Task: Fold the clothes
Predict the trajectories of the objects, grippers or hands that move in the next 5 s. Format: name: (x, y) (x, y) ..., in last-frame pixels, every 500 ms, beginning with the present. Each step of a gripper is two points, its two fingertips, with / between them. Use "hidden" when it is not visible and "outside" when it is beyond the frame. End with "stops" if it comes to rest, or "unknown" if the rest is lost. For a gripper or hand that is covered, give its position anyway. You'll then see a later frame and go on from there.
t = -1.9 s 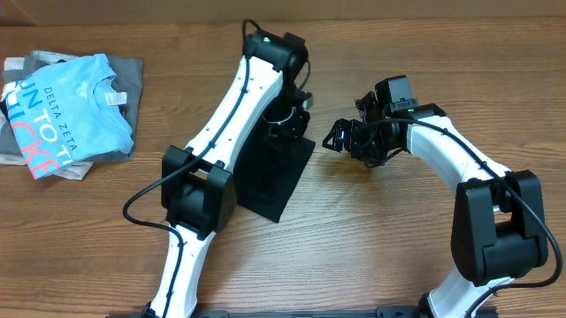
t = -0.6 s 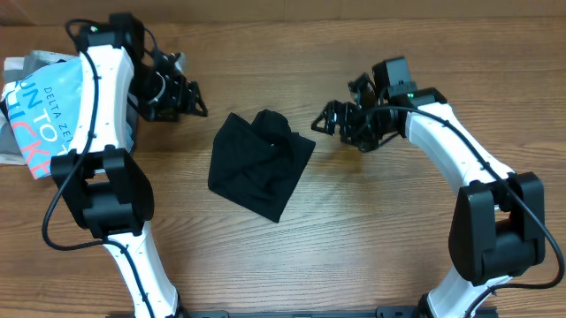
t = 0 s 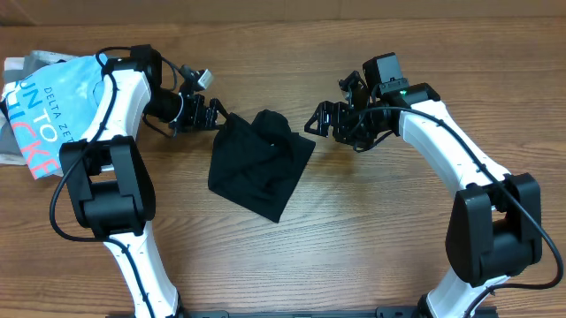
robot's left gripper: (213, 127)/(234, 124) (235, 137)/(241, 136) (250, 152)/(250, 152) (267, 169)/(273, 169) (269, 173)/(284, 173) (299, 187)/(311, 189) (259, 118)/(277, 126) (170, 115)/(202, 109) (165, 117)/(200, 111) (171, 116)/(206, 110) (171, 116)/(206, 110)
robot's right gripper: (307, 131)/(337, 139) (307, 131)/(338, 139) (311, 130)/(342, 136) (320, 122)/(351, 131) (334, 111)/(363, 124) (350, 99)/(376, 116) (345, 101)/(363, 115) (284, 139)/(315, 141) (288, 129)/(320, 132) (284, 124)/(315, 127) (282, 130)/(308, 132)

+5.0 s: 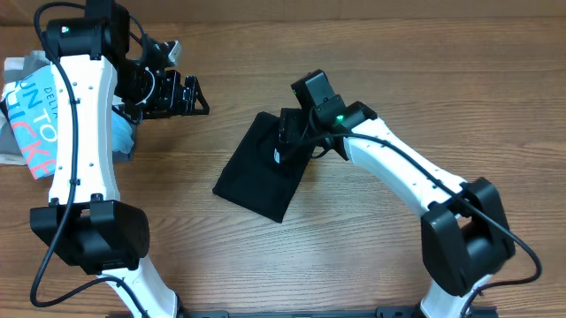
black shirt with white tag: (265, 166) (279, 160) (293, 154) (294, 154) (294, 154) (297, 159) (306, 171) (313, 181) stops
robot's right gripper: (282, 130)/(308, 132) (313, 134)/(314, 134) (346, 144)/(363, 147) (361, 152)/(386, 157) (304, 157)/(328, 160) (294, 179)/(313, 182) (315, 201)/(315, 201) (331, 222)/(358, 226) (345, 172)/(366, 175) (299, 153)/(299, 153) (311, 176)/(311, 176)

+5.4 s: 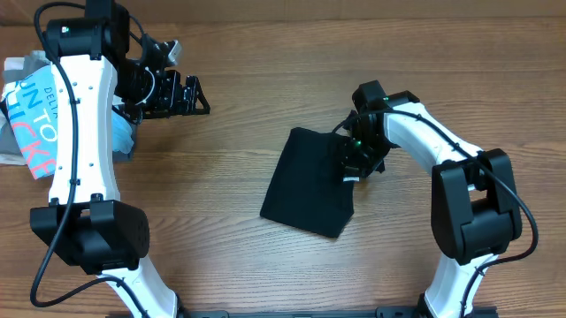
black shirt with white tag: (314, 180) (322, 181) (330, 181) (334, 181) stops
robot's left gripper: (171, 116)/(207, 110) (170, 116)/(207, 110) (170, 114)/(207, 109) (170, 114)/(207, 109) (170, 115)/(207, 109) (170, 114)/(207, 109) (170, 113)/(207, 108) (170, 113)/(207, 108) (170, 113)/(208, 107) (201, 106)/(236, 105) (256, 115)/(284, 118)
robot's right gripper: (342, 177)/(342, 177) (365, 183)/(365, 183) (369, 154)/(376, 155) (369, 162)/(378, 165) (394, 178)/(394, 178) (395, 159)/(395, 159) (364, 162)/(364, 163) (383, 170)/(384, 171) (403, 180)/(403, 180) (400, 139)/(431, 155) (399, 129)/(440, 150)

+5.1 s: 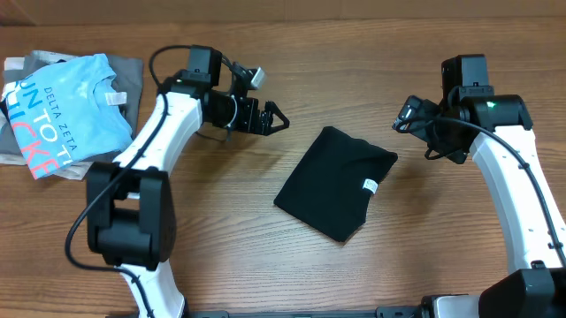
black shirt with white tag: (334, 181) (334, 181) (344, 187) (319, 161) (294, 135) (219, 112) (162, 106) (124, 99) (97, 94) (70, 96) (60, 102)
robot's left gripper: (260, 121)/(287, 123) (299, 159)/(321, 158) (320, 168)/(334, 168) (328, 167)/(328, 167) (270, 122)/(271, 122) (201, 97)/(202, 97) (152, 92)/(154, 92) (97, 87)/(98, 86) (74, 86)/(75, 85) (36, 98)/(41, 95) (30, 100)/(36, 97)
robot's right gripper: (399, 125)/(440, 146) (399, 123)/(440, 144) (398, 128)/(438, 149) (398, 128)/(439, 149) (398, 131)/(439, 151) (398, 131)/(439, 151) (398, 132)/(439, 152) (398, 133)/(439, 153) (398, 135)/(439, 155) stops

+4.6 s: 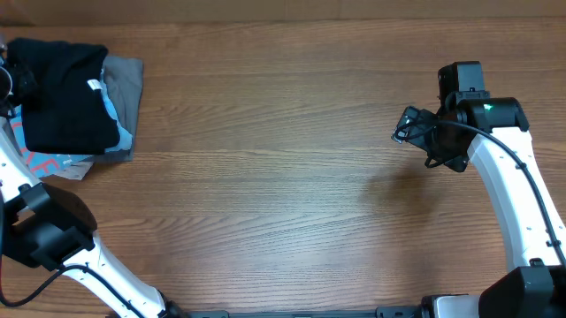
black shirt with white tag: (64, 96) (59, 103) (57, 106) (55, 104) (52, 101) (54, 102) (55, 105) (62, 105) (66, 104) (64, 105) (62, 106)
robot's left gripper: (32, 93)/(37, 90) (25, 106)/(36, 100) outside/(24, 94) (4, 57)/(4, 57) (39, 90)/(42, 89) (37, 88)/(39, 86) (15, 61)/(16, 60) (76, 99)/(77, 99) (53, 84)/(61, 78) outside/(31, 42) outside/(77, 139)

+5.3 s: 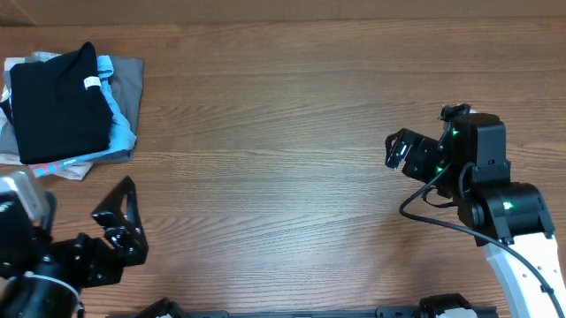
robot's left gripper: (49, 195)/(121, 177) (107, 219)/(164, 207) (119, 213)/(166, 199) (120, 214)/(167, 200) (120, 214)/(167, 200) (120, 214)/(167, 200) (120, 214)/(167, 200) (120, 214)/(167, 200) (120, 214)/(167, 200) (121, 214)/(168, 200) (116, 218)/(165, 203)
robot's right gripper: (387, 144)/(429, 158) (391, 124)/(433, 139) (391, 124)/(433, 139) (391, 124)/(433, 139) (390, 129)/(432, 143) (403, 145)/(447, 159) (409, 167)/(450, 171) (400, 178)/(446, 174) (393, 185)/(440, 176) stops

